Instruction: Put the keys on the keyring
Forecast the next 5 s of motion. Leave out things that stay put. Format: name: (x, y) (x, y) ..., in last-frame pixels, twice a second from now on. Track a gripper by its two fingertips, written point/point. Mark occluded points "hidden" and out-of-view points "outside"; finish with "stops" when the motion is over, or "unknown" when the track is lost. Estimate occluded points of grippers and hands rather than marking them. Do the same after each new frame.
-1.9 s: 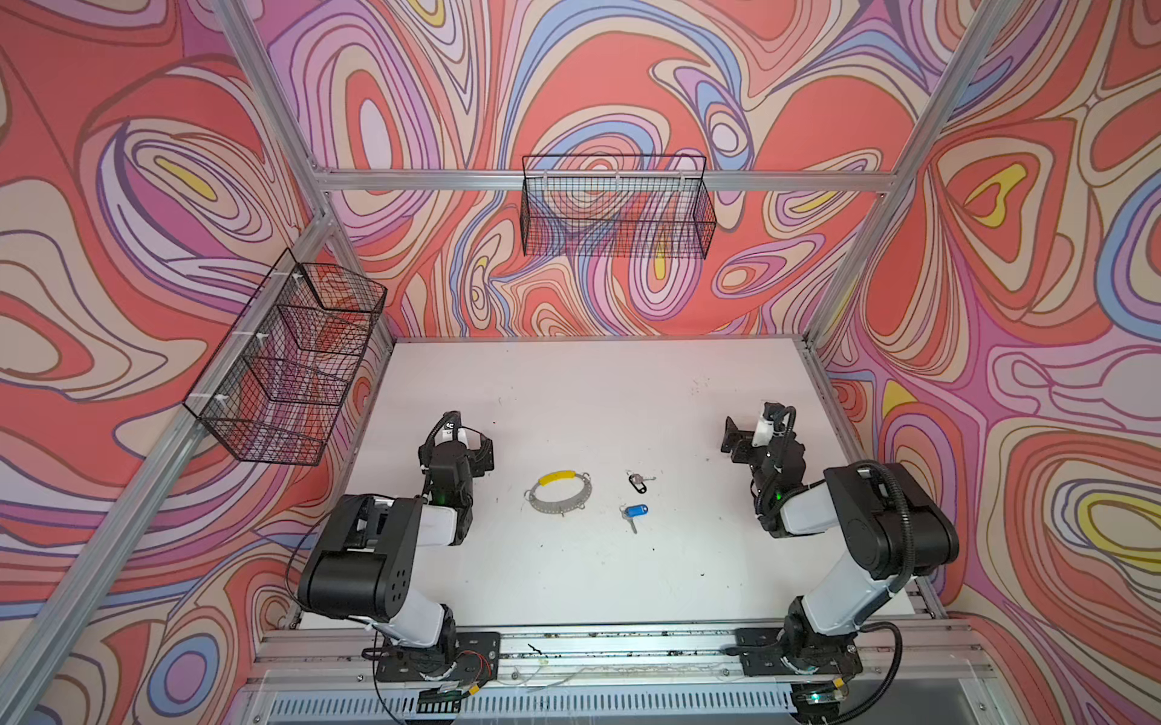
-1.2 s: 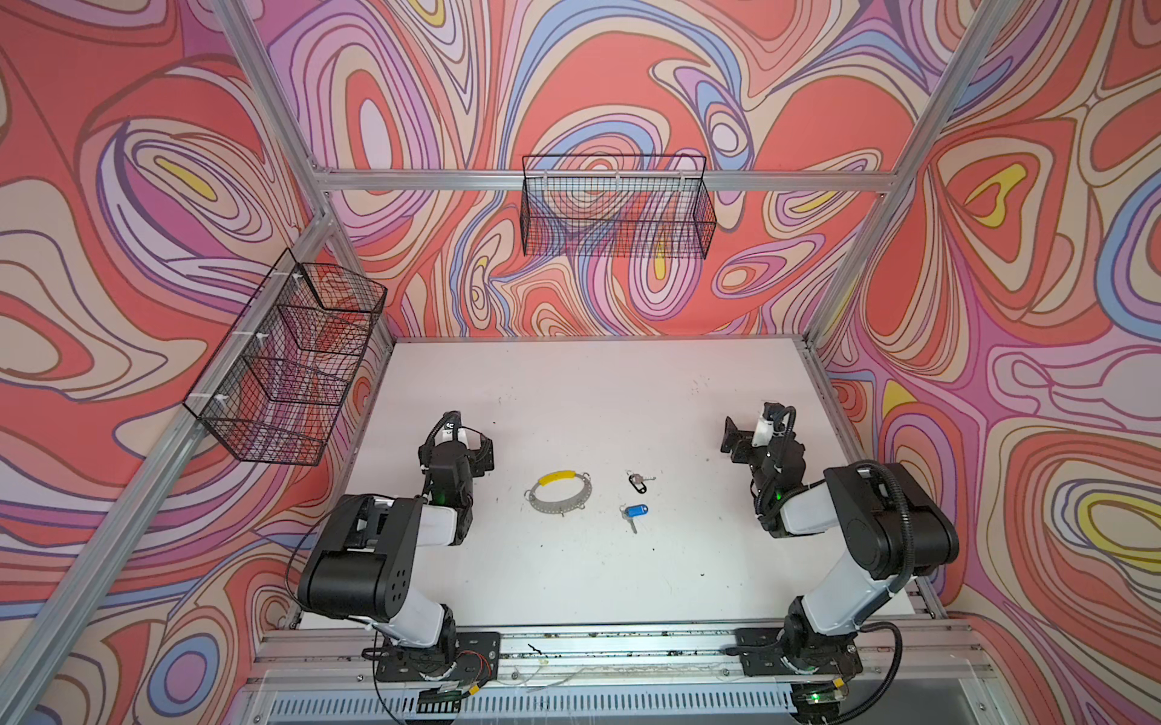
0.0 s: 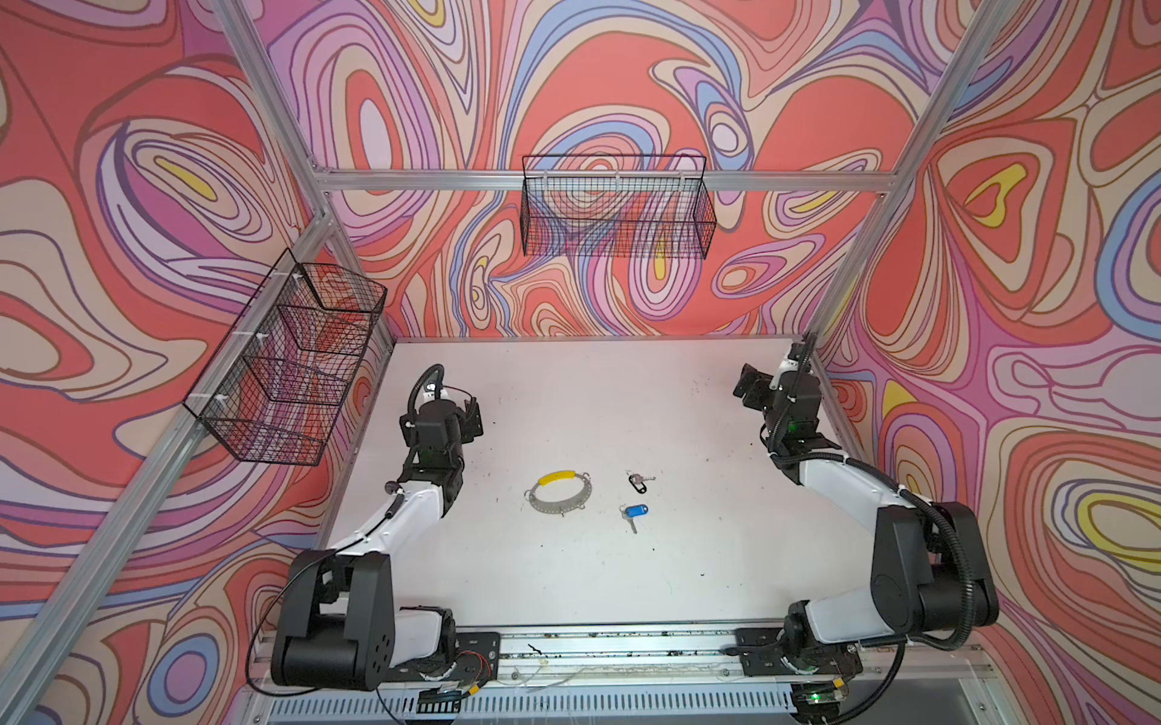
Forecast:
large metal keyring with yellow handle: (559, 491) (559, 491) (559, 491) (559, 491) (559, 491) (564, 491) (569, 491) (568, 491) (573, 463) (573, 452) (573, 445)
robot's left gripper: (418, 412)/(465, 404) (439, 417)/(475, 407) (503, 467)/(528, 458) (524, 501)/(544, 491) (527, 501)/(541, 492) (533, 496)/(542, 489) (541, 489)/(548, 483) (542, 490)/(549, 484) (513, 483)/(531, 473) (528, 463)/(544, 459) (544, 449)/(551, 449)
robot's right gripper: (745, 367)/(786, 379) (661, 361)/(695, 362) (594, 436)/(620, 433) (572, 475)/(598, 470) (567, 482)/(591, 479) (566, 478)/(588, 480) (565, 481)/(580, 486) (569, 480)/(570, 480) (572, 447)/(572, 447) (569, 428)/(569, 427) (573, 429)/(573, 429)

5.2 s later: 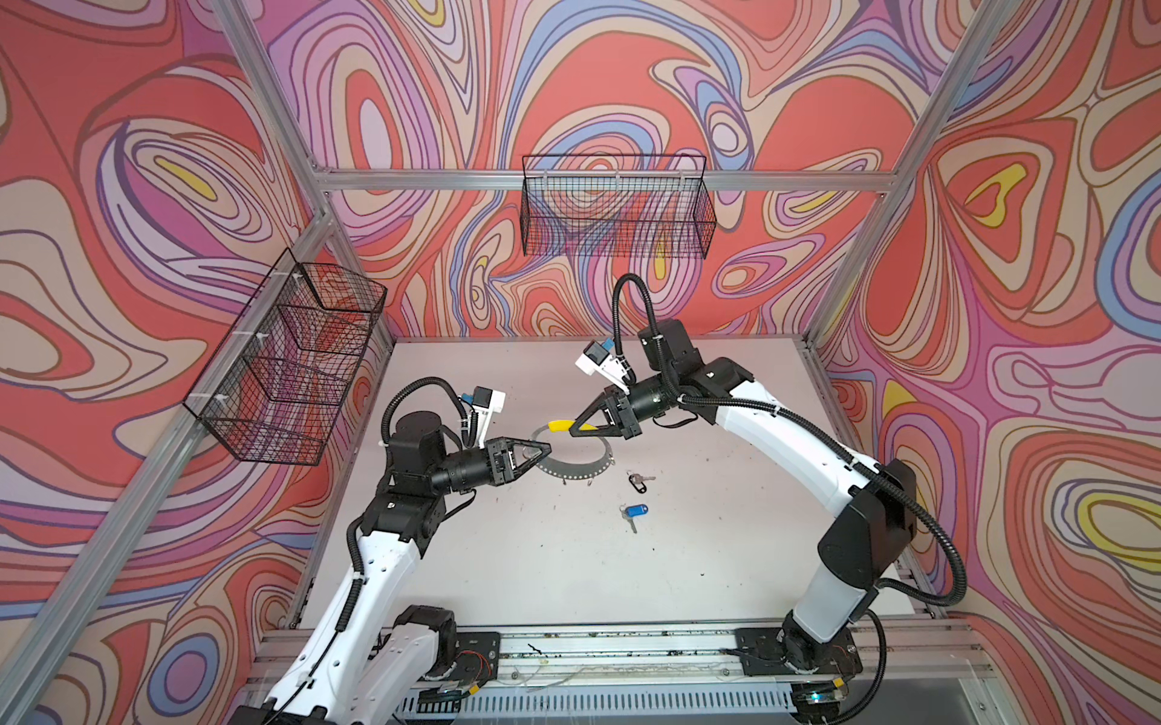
robot's right gripper: (571, 432)/(571, 432) (570, 429)/(571, 424) (620, 408)/(638, 398) (626, 489)/(642, 480) (639, 518)/(649, 512) (633, 518)/(639, 514) (631, 520)/(636, 517) (626, 514)/(631, 510) stops

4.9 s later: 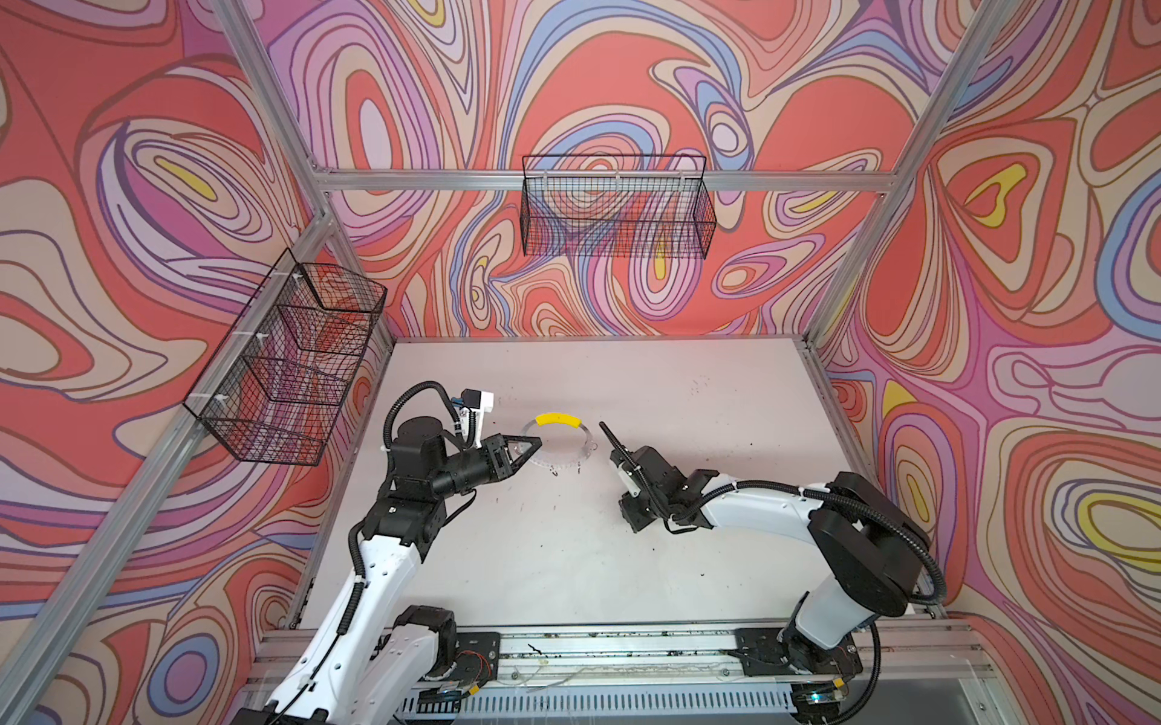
large metal keyring with yellow handle: (557, 440) (557, 442) (556, 444) (555, 445) (556, 433) (556, 410) (553, 395) stops
key with blue tag: hidden hidden hidden hidden hidden hidden (573, 471) (561, 459) (562, 451) stops
robot's left gripper: (539, 442)/(539, 442) (539, 444)/(539, 444) (537, 444)/(538, 444) (537, 445)/(537, 445) (533, 443)/(534, 443) (544, 407)/(545, 406) stops
robot's right gripper: (625, 507)/(630, 503) (625, 510)/(629, 507) (627, 511)/(629, 510) (626, 510)/(626, 510) (626, 490)/(626, 490) (587, 472)/(587, 472) (576, 465)/(576, 465) (562, 451)/(562, 451) (561, 442)/(561, 442) stops

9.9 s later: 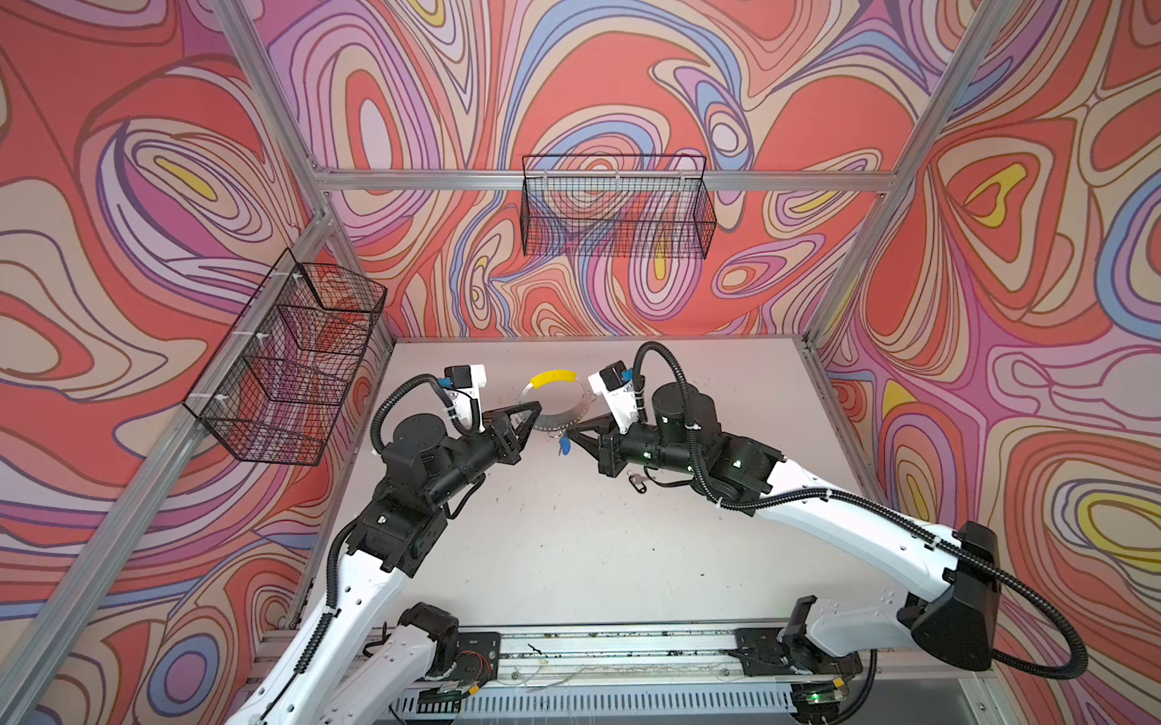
large metal keyring with yellow handle: (555, 401) (555, 401) (554, 400) (553, 400) (552, 399) (551, 399) (551, 399) (551, 399) (554, 404) (568, 417) (576, 424)
key with blue tag: (564, 444) (564, 447) (564, 451) (563, 451) (563, 451) (563, 449) (564, 446) (567, 452) (587, 454) (615, 458) (623, 464)
robot's left gripper: (538, 406)/(539, 405) (538, 405)/(539, 405) (537, 405)/(538, 405) (537, 405)/(538, 405) (536, 405)/(536, 405) (536, 405)/(536, 405) (536, 405)/(537, 405) (536, 405)/(537, 405) (535, 405)/(536, 405) (551, 420)/(551, 421) (556, 427)/(557, 427)
robot's right gripper: (568, 432)/(568, 432) (566, 435)/(566, 435) (563, 445)/(563, 445) (561, 442)/(561, 442) (564, 440)/(564, 440) (563, 438)/(563, 438) (566, 435)/(566, 435) (570, 438)/(570, 438) (580, 443)/(580, 443) (627, 441)/(627, 441) (628, 451)/(628, 451)

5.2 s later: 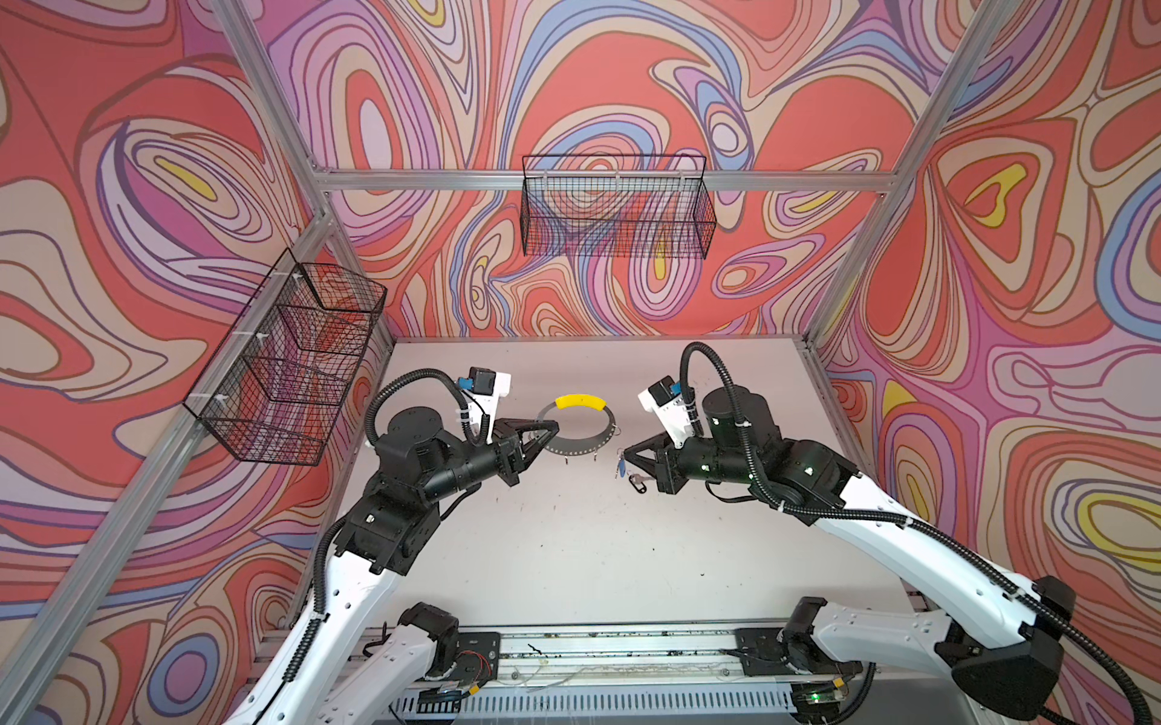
key with blue tag: (620, 466) (613, 468) (612, 457) (604, 458) (599, 459) (593, 464) (592, 471) (594, 472) (592, 465) (605, 461) (622, 457)
robot's right gripper: (625, 455)/(625, 455) (616, 457)/(616, 457) (616, 443)/(616, 443) (610, 448)/(610, 448) (603, 447)/(603, 447) (598, 453)/(598, 453) (588, 469)/(588, 469) (602, 463)/(602, 463) (596, 451)/(596, 451) (603, 454)/(603, 454) (619, 453)/(619, 453)

